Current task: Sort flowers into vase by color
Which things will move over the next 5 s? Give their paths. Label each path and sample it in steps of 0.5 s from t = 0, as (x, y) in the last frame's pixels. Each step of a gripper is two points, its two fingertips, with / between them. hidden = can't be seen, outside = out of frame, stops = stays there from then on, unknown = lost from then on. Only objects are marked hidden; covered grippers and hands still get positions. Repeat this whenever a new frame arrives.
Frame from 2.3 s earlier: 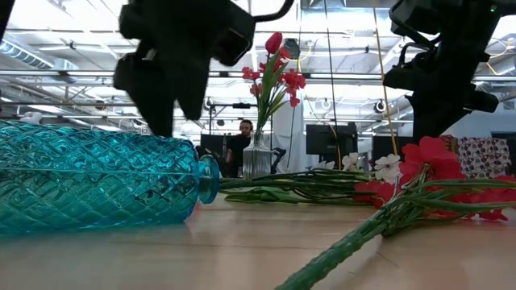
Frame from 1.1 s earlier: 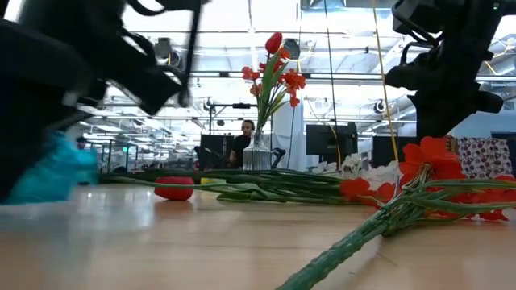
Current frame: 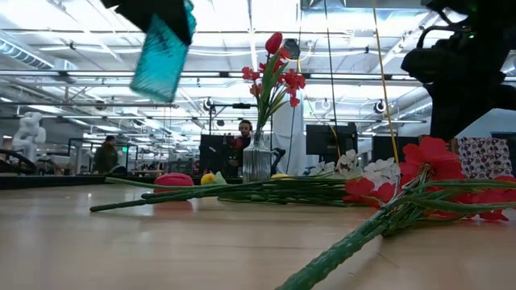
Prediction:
blue glass vase: (164, 50) (206, 57) (228, 68) (164, 96) (125, 122) (133, 134) (157, 134) (167, 138) (167, 142) (166, 146) (165, 150)
robot's left gripper: (170, 49)/(187, 44) (251, 25)/(268, 7) (228, 75)/(238, 63) (155, 94)/(154, 82) (133, 121)/(125, 112) (145, 136)/(136, 140) (169, 124)/(165, 126) (180, 129)/(179, 128) (180, 129)/(179, 129) (180, 129)/(179, 129) (180, 121)/(178, 117)
robot's right gripper: (436, 142)/(441, 143) (436, 131)/(442, 134) (414, 112)/(421, 117) (398, 102)/(405, 108) (389, 102)/(395, 109) (386, 111)/(393, 117) (384, 121)/(391, 126) (380, 116)/(386, 122) stops

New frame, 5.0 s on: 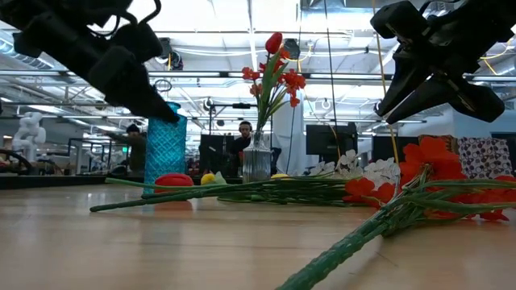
bunch of red flowers: (415, 205) (415, 205) (415, 205) (415, 205) (415, 205) (416, 205) (418, 203) (413, 193) (411, 118) (395, 64) (347, 59)
robot's left gripper: (180, 124)/(178, 120) (172, 79)/(167, 66) (161, 43)/(151, 11) (139, 47)/(125, 19) (123, 60)/(107, 35) (122, 62)/(104, 36) (122, 61)/(104, 36) (122, 61)/(104, 36) (122, 62)/(106, 37) (132, 56)/(127, 35) (140, 59)/(143, 42)
robot's right gripper: (380, 117)/(386, 122) (379, 116)/(386, 122) (359, 103)/(364, 108) (341, 64)/(341, 64) (376, 73)/(377, 73) (397, 130)/(421, 131) (372, 201)/(438, 207) (414, 217)/(418, 217) (490, 71)/(492, 71) (375, 86)/(375, 86) (316, 78)/(316, 78)

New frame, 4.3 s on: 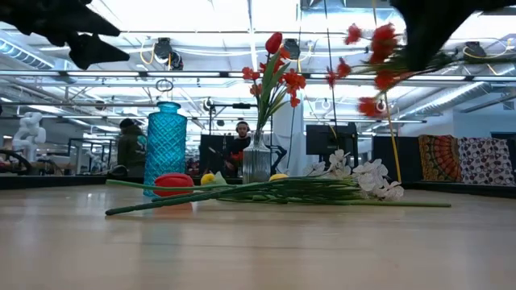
bunch of red flowers: (411, 66) (363, 61) (321, 56) (303, 53) (287, 52) (277, 62) (275, 66) (274, 61) (266, 75) (262, 96) (261, 104)
robot's left gripper: (129, 59)/(119, 36) (136, 62)/(136, 45) (145, 64)/(150, 51) (148, 69)/(155, 58) (148, 70)/(155, 59) (148, 70)/(155, 58) (148, 70)/(155, 58) (148, 70)/(155, 59) (148, 71)/(154, 60) (150, 75)/(156, 65) (151, 77)/(157, 69)
robot's right gripper: (415, 72)/(416, 72) (328, 95)/(328, 95) (315, 71)/(315, 71) (300, 55)/(300, 55) (281, 41)/(281, 41) (273, 61)/(273, 61) (272, 68)/(272, 68) (267, 57)/(268, 58) (261, 74)/(261, 74) (256, 104)/(256, 105) (260, 104)/(263, 107)

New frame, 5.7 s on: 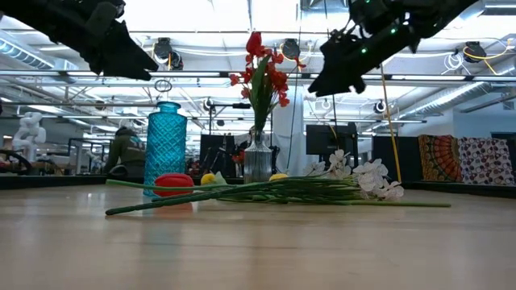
yellow tulip: (206, 184) (206, 184) (206, 184) (206, 184) (206, 184) (206, 184) (206, 184) (202, 184) (192, 182) (207, 109) (215, 47)
robot's left gripper: (151, 76)/(157, 68) (157, 59)/(170, 41) (179, 47)/(193, 27) (220, 62)/(245, 41) (240, 132)/(271, 120) (232, 179)/(262, 177) (235, 182)/(257, 182) (227, 190)/(245, 193) (233, 190)/(237, 190) (249, 117)/(250, 116) (247, 8)/(247, 7)
robot's right gripper: (307, 92)/(314, 96) (339, 122)/(349, 127) (397, 147)/(408, 147) (426, 158)/(434, 157) (415, 157)/(422, 157) (413, 156)/(418, 156) (407, 155)/(414, 156) (401, 154)/(409, 154) (401, 154)/(408, 154) (394, 152)/(402, 153) (393, 152)/(402, 153)

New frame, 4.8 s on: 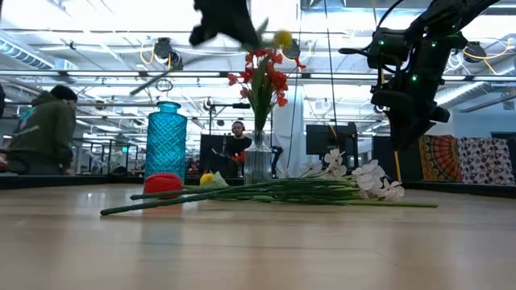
yellow tulip: (219, 55) (209, 34) (199, 14) (193, 14) (181, 21) (176, 38) (174, 57) (172, 68) (172, 78) (170, 92) (164, 92)
robot's left gripper: (253, 49)/(254, 48) outside outside outside outside outside (186, 15)/(186, 14) (182, 40)/(182, 39) (182, 42)/(182, 34) (178, 41)/(179, 27) (158, 50)/(157, 41)
robot's right gripper: (393, 152)/(402, 153) (393, 152)/(401, 153) (391, 151)/(400, 153) (383, 148)/(392, 151) (380, 147)/(389, 150) (377, 146)/(386, 149) (376, 145)/(385, 149) (376, 145)/(385, 149) (375, 145)/(385, 149) (372, 137)/(384, 143) (362, 120)/(375, 129)

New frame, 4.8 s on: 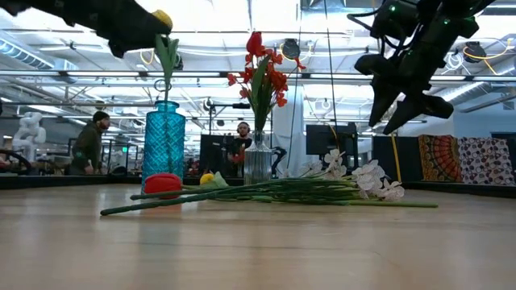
robot's left gripper: (170, 42)/(170, 31) (146, 45)/(144, 36) (112, 67)/(110, 57) (96, 82)/(97, 68) (151, 31)/(154, 9) (222, 13)/outside (285, 66)/(299, 50) (314, 119)/(334, 103) (254, 150)/(279, 141) (238, 197)/(260, 197) (245, 203)/(248, 203)
robot's right gripper: (370, 127)/(383, 135) (350, 105)/(361, 115) (337, 80)/(338, 81) (397, 111)/(397, 111) (450, 117)/(450, 117) (469, 134)/(469, 134) (475, 78)/(475, 78) (473, 77)/(473, 77) (481, 85)/(481, 85) (477, 87)/(477, 87) (469, 90)/(469, 90)

